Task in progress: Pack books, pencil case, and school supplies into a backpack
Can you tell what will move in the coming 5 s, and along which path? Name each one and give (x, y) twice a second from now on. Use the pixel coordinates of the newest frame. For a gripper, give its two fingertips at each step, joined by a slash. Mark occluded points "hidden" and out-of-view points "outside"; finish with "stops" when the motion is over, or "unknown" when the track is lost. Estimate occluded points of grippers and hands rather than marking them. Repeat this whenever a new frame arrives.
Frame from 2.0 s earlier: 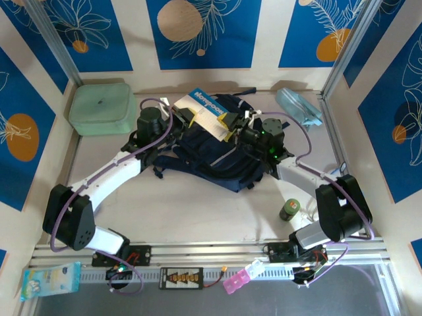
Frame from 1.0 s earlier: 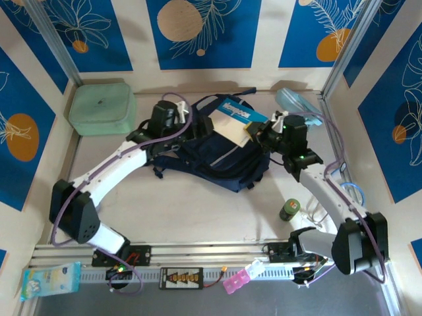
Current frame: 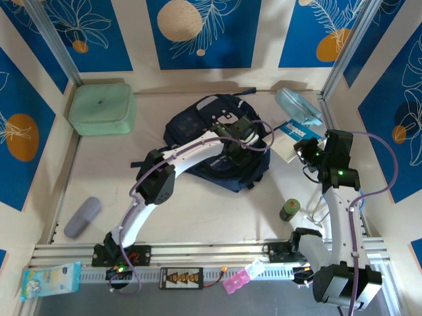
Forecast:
blue and cream notebook: (292, 140) (300, 142) (299, 140) (270, 139) (241, 138) hidden hidden hidden hidden hidden hidden
left gripper: (245, 163)/(237, 168) (241, 163)/(239, 165) (238, 140)/(235, 143) (233, 134)/(231, 137) (229, 128)/(227, 131) (227, 124)/(225, 127) (223, 121)/(221, 124) (223, 121)/(221, 126) (221, 123)/(218, 136) (178, 143)/(171, 159) (178, 148)/(173, 157)
right gripper: (294, 145)/(297, 149) (300, 149)/(303, 153) (301, 149)/(303, 153) (275, 146)/(277, 150) (248, 144)/(250, 147) (233, 138)/(235, 142) (230, 134)/(231, 141) (241, 131)/(242, 149) (254, 149)/(260, 163) (243, 157)/(250, 168) (239, 163)/(245, 172)

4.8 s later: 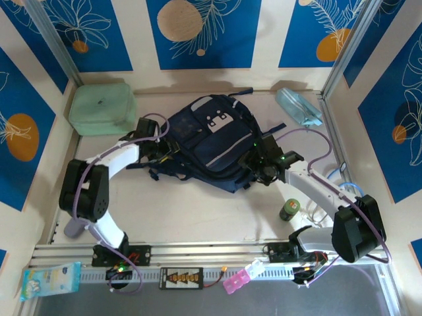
navy blue backpack: (211, 143) (211, 143) (206, 139) stops
left gripper: (178, 146)/(172, 159) (177, 150)/(175, 155) (173, 149)/(173, 152) (175, 147)/(175, 151) (177, 148)/(177, 152) stops
right gripper: (239, 161)/(247, 172) (238, 166)/(242, 171) (239, 155)/(242, 159) (235, 147)/(239, 154) (202, 154)/(207, 164) (180, 161)/(184, 169) (183, 162)/(185, 166) (189, 164)/(191, 167) (205, 169)/(206, 171) (208, 169)/(209, 171) (226, 171)/(227, 174)

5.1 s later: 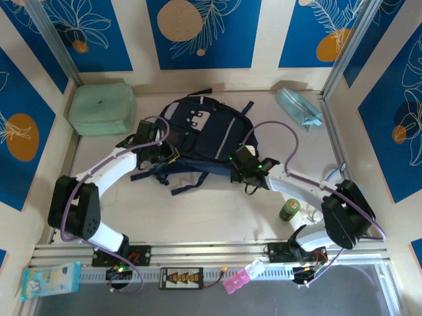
left gripper: (177, 151)/(178, 155) (182, 147)/(183, 151) (172, 147)/(172, 151) (177, 153)/(175, 160) (180, 159)/(178, 166) (179, 161)/(179, 165) (178, 161)/(179, 165) (175, 159)/(172, 166) (173, 157)/(166, 167) (172, 157)/(162, 169) (176, 164)/(169, 172)
right gripper: (231, 172)/(232, 174) (228, 176)/(229, 179) (194, 174)/(196, 177) (188, 172)/(190, 176) (186, 171)/(188, 175) (202, 174)/(203, 176) (228, 167)/(229, 170) (211, 171)/(213, 174) (195, 175)/(196, 177) (181, 178)/(183, 180) (183, 179)/(184, 181)

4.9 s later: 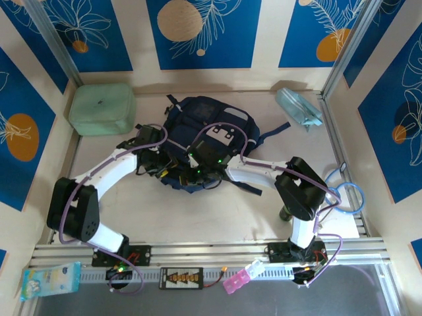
left gripper: (176, 163)/(167, 172) (173, 168)/(173, 172) (173, 167)/(173, 171) (173, 167)/(173, 171) (177, 167)/(177, 171) (176, 167)/(176, 171) (183, 169)/(182, 173) (195, 172)/(191, 176) (208, 175)/(200, 179) (204, 176)/(198, 178) (201, 167)/(198, 169)
right gripper: (181, 178)/(183, 180) (188, 182)/(189, 185) (208, 182)/(209, 185) (231, 166)/(233, 169) (243, 155)/(245, 158) (246, 153)/(247, 158) (249, 151)/(251, 156) (253, 149)/(255, 155) (256, 148)/(259, 153) (258, 149)/(261, 155) (254, 149)/(257, 156)

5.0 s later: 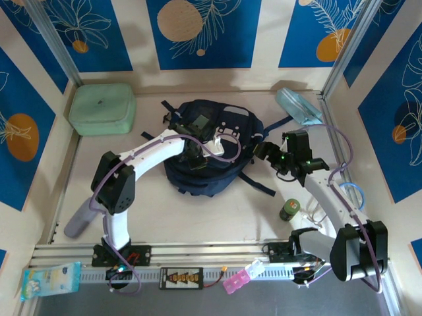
navy blue backpack: (211, 146) (211, 147) (206, 152) (205, 153) (205, 153) (204, 153) (203, 152) (203, 151) (204, 149) (204, 149) (207, 147)
left gripper: (201, 167)/(198, 169) (200, 165)/(198, 167) (193, 168)/(190, 170) (192, 169)/(189, 171) (192, 169)/(189, 171) (191, 169)/(188, 171) (192, 167)/(189, 169) (193, 165)/(191, 167) (195, 162)/(193, 164) (195, 161)/(193, 163) (200, 159)/(197, 162)
right gripper: (254, 149)/(257, 156) (241, 153)/(254, 166) (240, 137)/(252, 150) (239, 136)/(247, 145) (239, 142)/(242, 146) (239, 149)/(240, 153) (236, 153)/(237, 157) (234, 157)/(235, 161) (224, 171)/(224, 174) (214, 174)/(214, 178) (232, 154)/(241, 167)

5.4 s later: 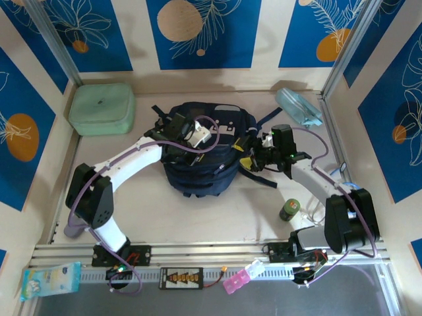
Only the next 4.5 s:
navy blue backpack: (207, 147) (207, 147) (206, 147) (206, 147) (206, 147) (205, 147) (205, 147) (205, 146) (216, 148) (224, 151)
left gripper: (200, 159)/(197, 162) (200, 159)/(197, 162) (203, 153)/(196, 164) (212, 162)/(208, 174) (219, 168)/(218, 176) (219, 169)/(218, 172) (217, 169)/(216, 172) (208, 170)/(207, 174) (193, 174)/(192, 177) (209, 174)/(203, 185)
right gripper: (233, 145)/(241, 161) (224, 143)/(233, 161) (223, 148)/(229, 159) (222, 150)/(226, 158) (222, 150)/(226, 157) (222, 150)/(226, 157) (221, 151)/(225, 158) (222, 150)/(226, 157) (234, 149)/(239, 158) (234, 154)/(240, 168)

